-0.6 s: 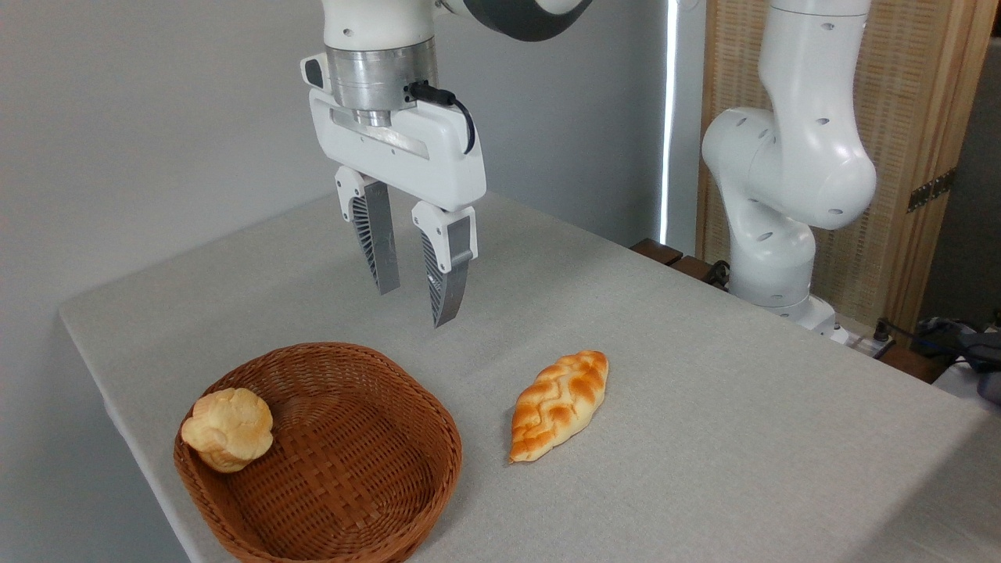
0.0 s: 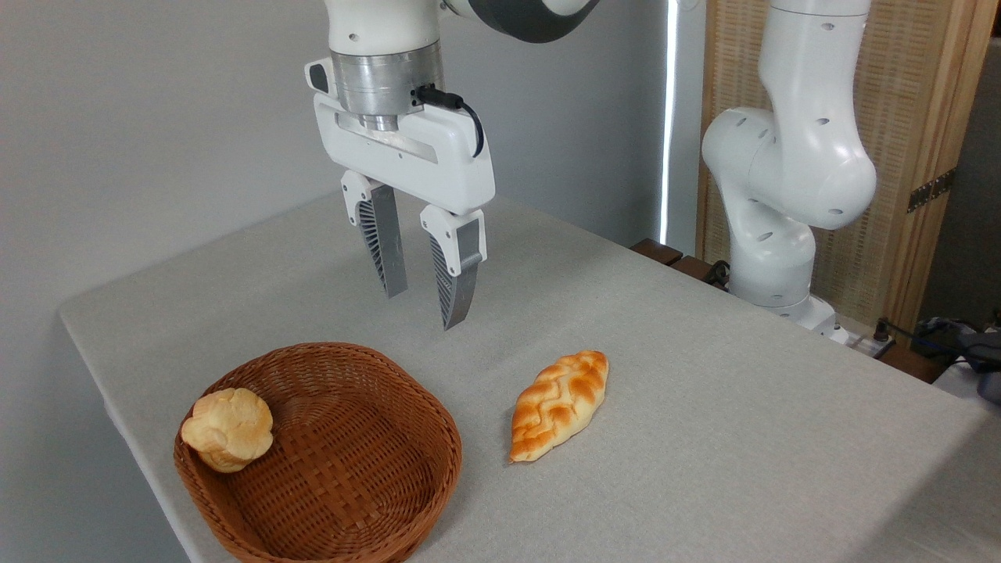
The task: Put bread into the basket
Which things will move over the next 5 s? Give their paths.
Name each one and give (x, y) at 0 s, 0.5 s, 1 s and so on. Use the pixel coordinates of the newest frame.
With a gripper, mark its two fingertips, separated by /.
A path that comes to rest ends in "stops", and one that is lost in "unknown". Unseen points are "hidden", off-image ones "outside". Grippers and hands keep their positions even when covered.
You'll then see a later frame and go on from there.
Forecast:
braided bread loaf: (558, 405) (558, 405) (558, 405) (558, 405) (558, 405) (558, 405) (558, 405) (558, 405) (559, 405) (554, 393) (502, 349)
robot gripper: (397, 294)/(455, 327) (400, 295)/(459, 328) (404, 296)/(462, 329) (407, 297)/(466, 330) (486, 306)/(549, 336) (513, 363)/(572, 396) (529, 382)/(585, 413) (532, 386)/(585, 418) (538, 392)/(583, 420) (546, 388)/(567, 399) (497, 343)/(518, 354)

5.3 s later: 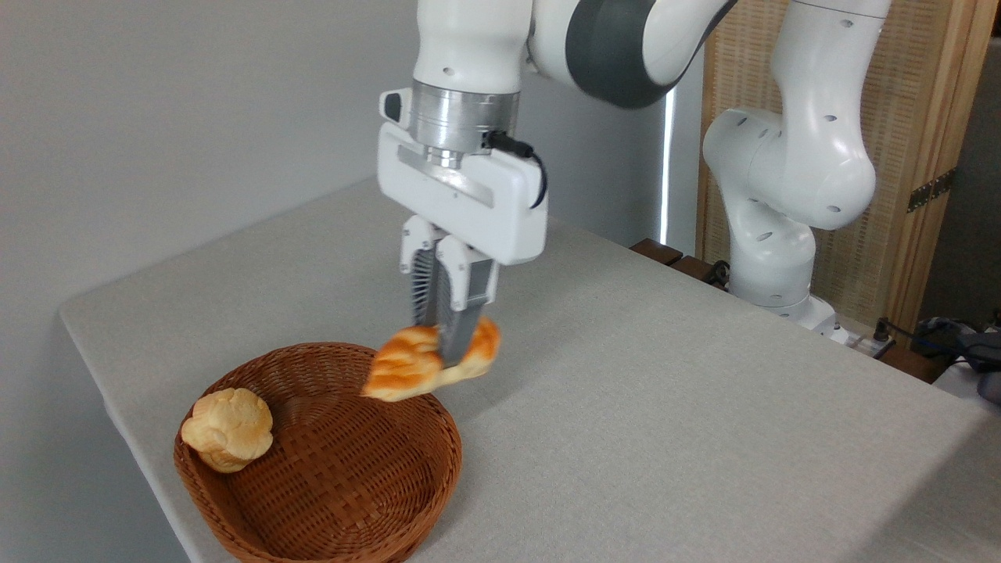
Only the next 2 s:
braided bread loaf: (432, 358) (355, 402) (344, 424) (349, 497) (349, 497)
robot gripper: (429, 353)/(449, 366) (353, 399)/(375, 413) (328, 400)/(372, 444) (313, 383)/(366, 432) (361, 300)/(418, 346)

